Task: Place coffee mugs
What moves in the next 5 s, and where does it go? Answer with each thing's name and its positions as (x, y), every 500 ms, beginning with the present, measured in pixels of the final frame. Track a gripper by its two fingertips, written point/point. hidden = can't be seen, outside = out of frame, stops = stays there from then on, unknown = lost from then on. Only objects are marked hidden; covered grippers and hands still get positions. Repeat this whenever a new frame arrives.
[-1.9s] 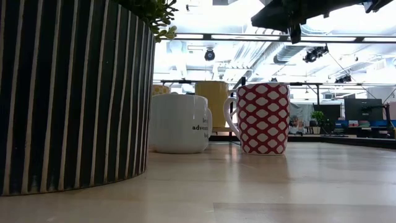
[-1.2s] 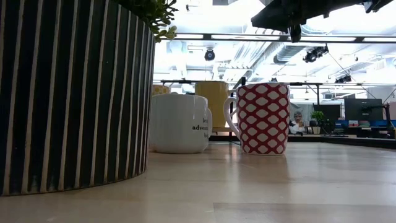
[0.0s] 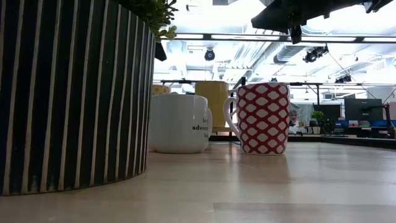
robot's left gripper: (163, 52)/(165, 50) (174, 60)/(176, 58) (163, 77)/(164, 77) (157, 80)/(159, 80) (156, 82)/(157, 82) (157, 82)/(158, 81) (158, 88)/(160, 88) (155, 89)/(157, 89) (149, 90)/(151, 90) stops

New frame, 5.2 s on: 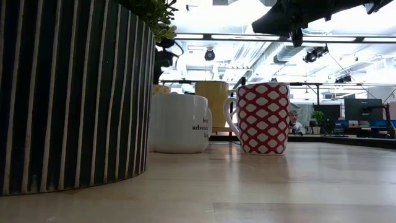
robot's left gripper: (153, 88)/(154, 88) (156, 54)/(156, 53) (152, 53)/(151, 51) (155, 73)/(154, 72) (155, 83)/(155, 82) (155, 84)/(155, 83) (154, 86)/(155, 85) (157, 86)/(157, 85) (156, 92)/(156, 92) stops

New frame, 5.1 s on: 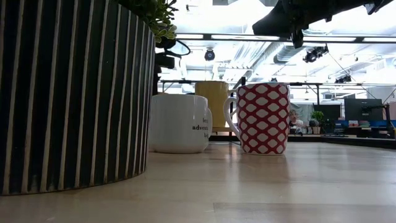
robot's left gripper: (155, 93)/(155, 94) (157, 93)/(157, 93) (160, 90)/(160, 90) (147, 47)/(146, 46) (121, 47)/(120, 45) (116, 55)/(116, 54) (122, 54)/(122, 52) stops
robot's right gripper: (252, 28)/(253, 31) (252, 29)/(253, 32) (253, 31)/(254, 34) (243, 34)/(244, 36) (217, 51)/(219, 52) (211, 72)/(212, 72) (215, 86)/(216, 86) (216, 93)/(216, 93) (217, 94)/(217, 94) (216, 99)/(216, 99) (211, 97)/(211, 97)

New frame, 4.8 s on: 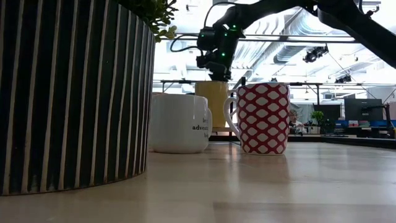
robot's left gripper: (124, 53)/(123, 52) (124, 53)/(123, 52) (124, 53)/(123, 52) (124, 53)/(123, 52) (124, 53)/(123, 52) (124, 54)/(123, 53) (123, 54)/(123, 53) (80, 53)/(79, 51) (69, 30)/(67, 27) (62, 41)/(61, 39) (66, 43)/(65, 41)
robot's right gripper: (213, 98)/(213, 98) (209, 98)/(209, 98) (207, 102)/(207, 102) (210, 102)/(210, 102) (211, 80)/(211, 80) (206, 65)/(206, 65) (199, 67)/(199, 67) (199, 68)/(199, 68) (195, 71)/(195, 71) (184, 73)/(184, 73) (208, 80)/(208, 80)

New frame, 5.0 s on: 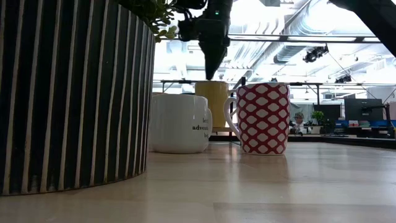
plain yellow mug: (212, 104) (212, 104) (212, 104) (212, 104) (212, 104) (213, 104) (215, 105) (217, 106) (219, 107) stops
robot's left gripper: (66, 43)/(65, 41) (69, 43)/(68, 41) (70, 43)/(69, 41) (70, 42)/(70, 41) (74, 42)/(73, 40) stops
robot's right gripper: (208, 80)/(208, 80) (228, 52)/(228, 52) (217, 48)/(217, 48) (200, 71)/(200, 71) (198, 81)/(198, 81) (203, 86)/(203, 86) (211, 91)/(211, 91) (215, 92)/(215, 92) stops

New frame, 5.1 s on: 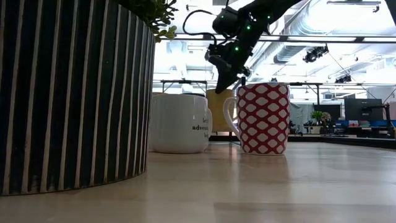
robot's left gripper: (73, 42)/(73, 40) (73, 42)/(73, 40) (73, 42)/(72, 40) (72, 42)/(71, 41) (80, 39)/(80, 37) (94, 33)/(93, 31) (103, 66)/(101, 64) (121, 82)/(118, 81) (126, 99)/(121, 99) (129, 105)/(125, 105) (128, 104)/(127, 104)
robot's right gripper: (217, 93)/(217, 93) (214, 97)/(214, 97) (199, 81)/(199, 81) (249, 74)/(249, 74) (266, 75)/(266, 75) (240, 56)/(241, 60) (267, 63)/(269, 68) (278, 68)/(281, 71) stops

